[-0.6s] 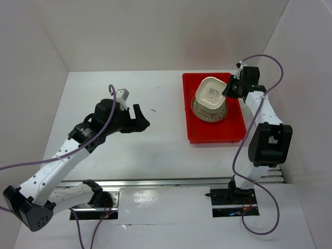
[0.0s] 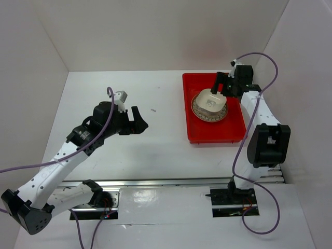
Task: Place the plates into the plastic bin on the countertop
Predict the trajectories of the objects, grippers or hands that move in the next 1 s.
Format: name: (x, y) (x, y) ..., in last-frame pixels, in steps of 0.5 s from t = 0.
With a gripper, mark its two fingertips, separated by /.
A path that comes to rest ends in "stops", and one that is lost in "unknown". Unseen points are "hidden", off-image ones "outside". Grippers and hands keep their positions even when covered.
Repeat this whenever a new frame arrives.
robot's left gripper: (131, 126)/(147, 125) (113, 121)/(131, 120) (87, 135)/(107, 135)
robot's right gripper: (211, 90)/(227, 93) (192, 94)/(211, 92) (211, 111)/(231, 110)

